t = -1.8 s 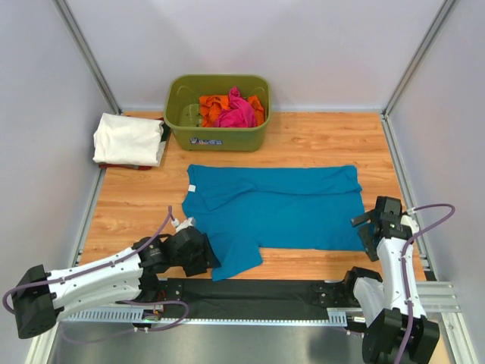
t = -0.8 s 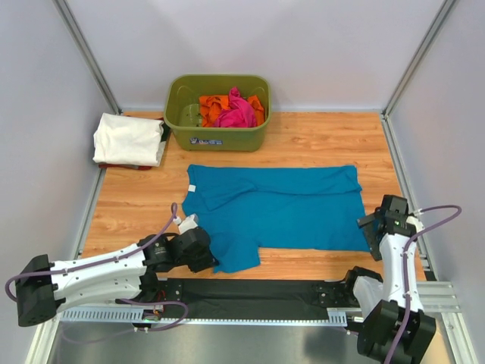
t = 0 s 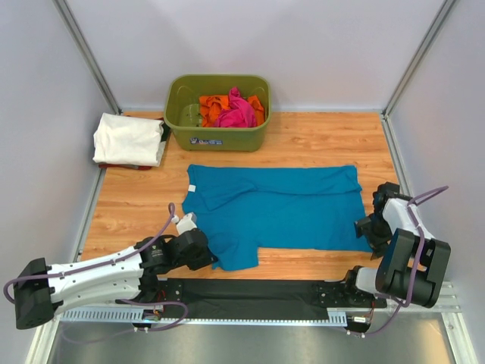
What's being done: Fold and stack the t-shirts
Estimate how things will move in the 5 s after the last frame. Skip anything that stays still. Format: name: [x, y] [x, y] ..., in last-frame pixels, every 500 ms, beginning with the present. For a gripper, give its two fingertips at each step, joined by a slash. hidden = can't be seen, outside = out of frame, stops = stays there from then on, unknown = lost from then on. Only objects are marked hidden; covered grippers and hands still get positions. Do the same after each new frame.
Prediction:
teal t-shirt: [269, 211] [272, 212] [276, 207] [278, 199] [279, 196] [277, 195] stops
robot's left gripper: [216, 258]/[216, 258] [212, 257]/[212, 257] [211, 242]/[211, 242] [208, 221]/[208, 221] [208, 209]/[208, 209] [208, 202]/[208, 202] [206, 204]/[206, 204] [202, 206]/[202, 206] [202, 206]/[202, 206] [201, 205]/[201, 205] [205, 194]/[205, 194]
robot's right gripper: [360, 238]/[373, 258] [366, 246]/[368, 249] [372, 239]/[372, 239] [377, 220]/[377, 220] [376, 207]/[376, 207] [375, 198]/[375, 198] [371, 190]/[371, 190] [367, 186]/[367, 186] [365, 187]/[365, 187] [361, 182]/[366, 186] [333, 151]/[352, 161]

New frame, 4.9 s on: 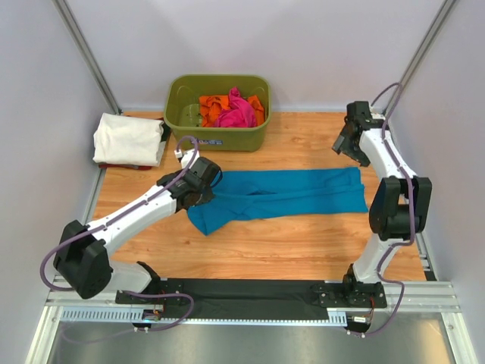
robot's left gripper: [205, 196]/[205, 196] [211, 186]/[211, 186] [222, 178]/[222, 178] [230, 174]/[230, 174] [234, 171]/[234, 171] [232, 169]/[232, 169] [217, 165]/[239, 170] [188, 201]/[209, 194] [186, 218]/[203, 210] [191, 216]/[206, 209] [194, 216]/[208, 210]
robot's right gripper: [341, 154]/[360, 165] [291, 175]/[303, 178] [283, 183]/[295, 186] [285, 187]/[295, 189] [286, 187]/[296, 189] [287, 188]/[297, 190] [276, 183]/[293, 185] [237, 197]/[249, 190] [239, 202]/[248, 196] [246, 200]/[246, 200] [258, 185]/[258, 185]

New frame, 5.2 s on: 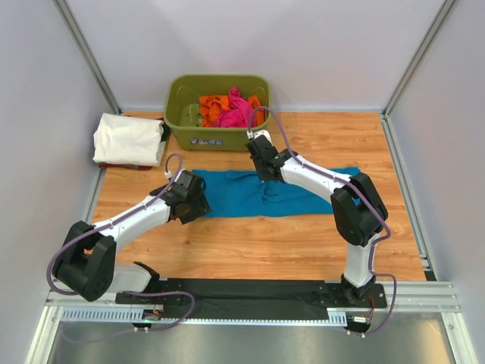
teal t-shirt: [276, 193] [276, 193] [276, 193] [276, 193] [275, 193] [272, 194] [268, 196] [267, 196] [265, 196] stops
robot's left gripper: [194, 218]/[208, 211] [194, 216]/[208, 210] [192, 208]/[208, 201] [188, 211]/[201, 205] [190, 216]/[198, 211] [186, 219]/[186, 219] [182, 222]/[182, 222] [182, 223]/[182, 223] [181, 223]/[181, 223] [166, 223]/[178, 213] [193, 199]/[204, 191]
robot's right gripper: [268, 175]/[268, 175] [264, 176]/[278, 172] [257, 181]/[268, 178] [260, 186]/[271, 183] [260, 185]/[269, 183] [261, 183]/[269, 181] [252, 188]/[261, 184] [262, 180]/[262, 180] [266, 189]/[275, 188] [279, 176]/[291, 176] [296, 185]/[301, 186]

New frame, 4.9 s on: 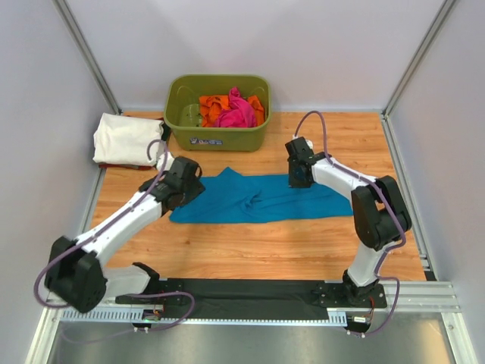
teal t-shirt: [262, 198] [267, 198] [282, 201] [320, 210] [328, 206] [322, 201] [320, 200] [320, 198] [321, 194] [323, 190] [324, 190]
green plastic bin: [217, 112] [217, 112] [217, 112] [217, 112] [217, 112] [209, 115] stops
robot's left gripper: [189, 196]/[200, 187] [204, 203]/[212, 195] [224, 190]/[232, 184] [270, 180]/[277, 177] [296, 168]/[305, 164] [261, 145]/[283, 142] [234, 173]/[257, 172] [212, 181]/[236, 179] [220, 187]/[244, 187] [264, 185]/[287, 191] [330, 216]/[355, 225]
robot's right gripper: [294, 186]/[299, 186] [299, 187]/[300, 187] [312, 204]/[313, 204] [335, 226]/[335, 226] [330, 203]/[336, 205] [303, 154]/[322, 157] [274, 156]/[294, 151] [280, 159]/[300, 156] [288, 138]/[310, 140] [318, 105]/[345, 110] [395, 177]/[419, 201]

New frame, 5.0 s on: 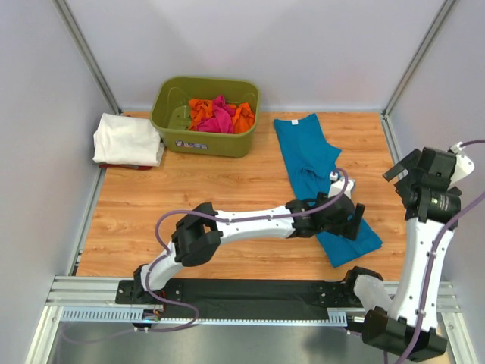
teal t-shirt: [324, 190] [324, 190] [322, 190] [320, 191] [319, 192] [312, 197] [307, 199] stops
robot's left gripper: [332, 219]/[357, 228] [320, 240]/[345, 242] [310, 241]/[332, 242] [323, 233]/[346, 236] [315, 244]/[337, 248] [295, 249]/[316, 250] [286, 238]/[308, 243] [250, 183]/[271, 183] [252, 180]/[271, 181] [243, 168]/[262, 167] [241, 170]/[260, 168]
robot's right gripper: [395, 176]/[419, 201] [389, 172]/[413, 197] [387, 171]/[410, 195] [386, 171]/[409, 195] [386, 171]/[409, 195] [379, 176]/[402, 199] [346, 192]/[367, 211] [333, 176]/[351, 191] [334, 152]/[347, 162] [334, 161]/[345, 169] [340, 161]/[340, 161]

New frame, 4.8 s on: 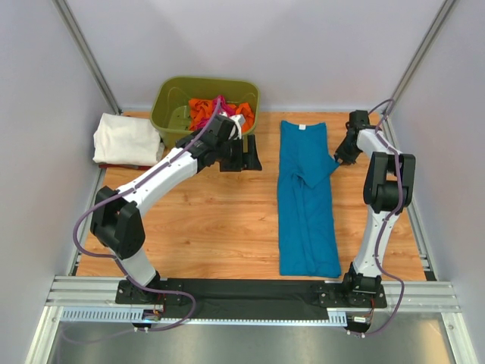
robot's left gripper: [241, 170]/[261, 168] [242, 170]/[261, 169] [241, 170]/[260, 169] [240, 168]/[259, 168] [236, 176]/[255, 175] [237, 176]/[255, 176] [247, 178]/[264, 178] [254, 234]/[275, 232] [258, 265]/[278, 262] [267, 268]/[284, 263] [271, 274]/[286, 269]
robot's right gripper: [338, 162]/[342, 164] [341, 149]/[341, 149] [339, 132]/[339, 132] [325, 136]/[326, 136] [307, 144]/[308, 144] [305, 137]/[324, 140] [310, 144]/[333, 151] [322, 225]/[347, 239] [324, 244]/[346, 262] [327, 259]/[343, 271] [329, 261]/[341, 271]

